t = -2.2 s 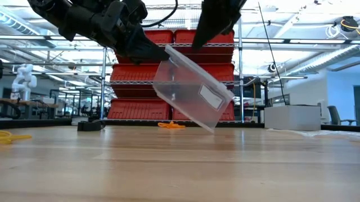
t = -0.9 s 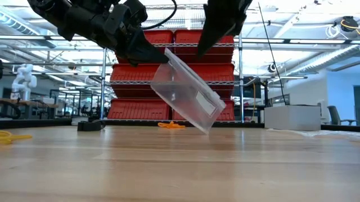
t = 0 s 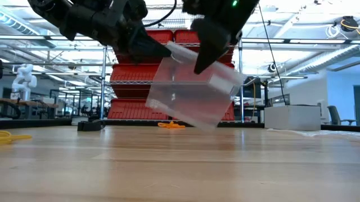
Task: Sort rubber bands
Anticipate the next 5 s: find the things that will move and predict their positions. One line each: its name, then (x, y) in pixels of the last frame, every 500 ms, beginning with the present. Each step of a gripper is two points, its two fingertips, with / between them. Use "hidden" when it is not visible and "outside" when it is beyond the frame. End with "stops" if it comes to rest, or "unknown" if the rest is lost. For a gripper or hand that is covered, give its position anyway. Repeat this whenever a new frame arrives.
clear plastic zip bag: (196, 85) (209, 72) (204, 73) (201, 72) (199, 73) (199, 73) (200, 73) (194, 76) (187, 80) (179, 84) (171, 88)
robot's left gripper: (170, 54)/(170, 54) (175, 36)/(173, 29) (170, 42)/(170, 35) (167, 43)/(165, 34) (174, 46)/(173, 39) (173, 45)/(173, 44) (174, 46)/(174, 46) (173, 49)/(173, 49) (173, 51)/(173, 51) (173, 51)/(173, 51) (170, 58)/(170, 58)
robot's right gripper: (197, 72)/(197, 72) (208, 49)/(208, 49) (205, 54)/(205, 54) (200, 54)/(200, 54) (199, 55)/(199, 55) (196, 52)/(196, 52) (196, 29)/(196, 33) (195, 28)/(195, 29) (189, 46)/(189, 46) (188, 55)/(188, 55) (183, 78)/(183, 78)

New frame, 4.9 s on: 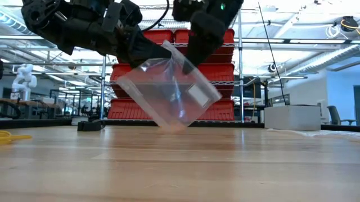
clear plastic zip bag: (170, 87) (175, 91) (172, 91) (170, 88) (167, 80) (156, 72) (148, 70) (144, 70) (142, 69) (141, 69) (134, 68)
robot's left gripper: (171, 56)/(171, 56) (168, 62)/(168, 62) (168, 62)/(168, 62) (168, 59)/(168, 59) (173, 48)/(173, 48) (174, 44)/(174, 44) (170, 47)/(170, 47) (161, 44)/(161, 44) (146, 52)/(146, 52) (130, 48)/(130, 48) (118, 38)/(118, 38)
robot's right gripper: (184, 74)/(184, 74) (178, 75)/(178, 75) (172, 78)/(173, 78) (164, 61)/(167, 65) (170, 72)/(170, 72) (163, 75)/(163, 75) (161, 64)/(161, 64) (152, 77)/(155, 79) (149, 69)/(153, 72) (156, 47)/(160, 52) (132, 64)/(138, 70)

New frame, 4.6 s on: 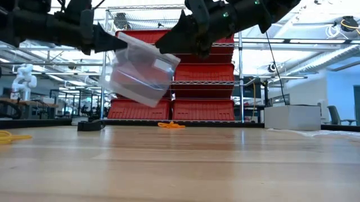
clear plastic zip bag: (141, 68) (133, 68) (125, 68) (121, 68) (121, 68) (122, 65) stops
long black block: (92, 126) (92, 126) (92, 126) (94, 126) (98, 126) (103, 108) (118, 44) (166, 80) (178, 118) (177, 128) (174, 128)
robot's left gripper: (127, 45)/(127, 45) (116, 39)/(116, 39) (111, 44)/(111, 44) (108, 46)/(108, 46) (108, 46)/(108, 46) (109, 44)/(109, 44) (110, 40)/(110, 40) stops
robot's right gripper: (156, 46)/(160, 51) (119, 74)/(126, 79) (96, 111)/(99, 103) (91, 123)/(93, 115) (100, 138)/(102, 135) (110, 120)/(110, 120) (124, 29)/(124, 29) (175, 95)/(175, 95) (184, 133)/(184, 133) (181, 128)/(183, 126) (183, 122)/(186, 119)

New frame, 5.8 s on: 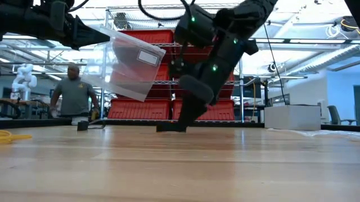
clear plastic zip bag: (124, 64) (125, 65) (128, 67) (136, 70) (141, 71) (143, 75) (143, 76) (143, 77) (142, 77) (142, 76) (149, 74)
long black block: (170, 127) (162, 64) (157, 31) (158, 42) (156, 49) (152, 50) (155, 62) (157, 67) (156, 67) (157, 65) (160, 60)
robot's left gripper: (110, 40)/(110, 40) (111, 42)/(111, 42) (112, 42)/(112, 42) (124, 47)/(124, 47) (132, 43)/(132, 43) (136, 48)/(136, 48) (138, 48)/(138, 48) (138, 48)/(138, 48) (137, 50)/(137, 50) (138, 47)/(138, 47) (139, 44)/(139, 44)
robot's right gripper: (177, 129)/(178, 129) (160, 52)/(160, 52) (164, 36)/(164, 36) (162, 44)/(162, 44) (164, 53)/(164, 53) (158, 54)/(158, 54) (157, 53)/(158, 54) (170, 49)/(171, 50) (200, 75)/(200, 76) (205, 89)/(206, 91) (197, 78)/(199, 82)

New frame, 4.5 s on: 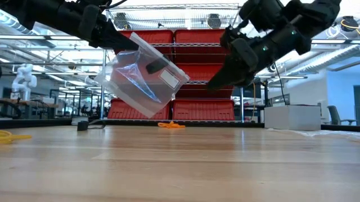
clear plastic zip bag: (142, 76) (149, 74) (146, 74) (146, 73) (142, 72) (153, 67) (158, 66) (156, 74) (135, 81) (124, 64) (115, 57)
long black block: (157, 65) (160, 60) (160, 62) (160, 61) (160, 67) (166, 63) (170, 63) (170, 70) (147, 85) (136, 68) (127, 57)
robot's left gripper: (138, 47)/(138, 47) (139, 44)/(139, 44) (139, 45)/(139, 45) (140, 44)/(140, 44) (140, 43)/(140, 43) (139, 42)/(139, 42) (139, 42)/(139, 42) (140, 48)/(140, 48) (129, 53)/(129, 53) (117, 38)/(117, 38) (107, 33)/(107, 33)
robot's right gripper: (205, 89)/(206, 91) (197, 78)/(199, 82) (190, 62)/(193, 67) (185, 69)/(188, 73) (177, 63)/(177, 63) (176, 50)/(176, 50) (183, 44)/(183, 44) (194, 54)/(194, 54) (199, 58)/(200, 58) (189, 69)/(191, 72) (147, 83)/(153, 86)

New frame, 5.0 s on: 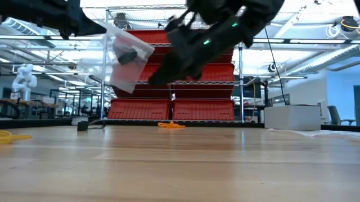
small black block: (83, 126) (83, 126) (83, 126) (83, 126) (94, 98) (109, 63) (124, 27) (129, 29) (129, 27) (130, 28) (132, 30)
robot's right gripper: (147, 83)/(153, 86) (82, 92)/(99, 96) (71, 116)/(91, 117) (73, 122)/(91, 123) (82, 125)/(83, 125) (94, 77)/(94, 77) (134, 26)/(134, 26) (138, 27)/(138, 27) (137, 25)/(137, 25) (137, 25)/(137, 25) (138, 29)/(138, 29)

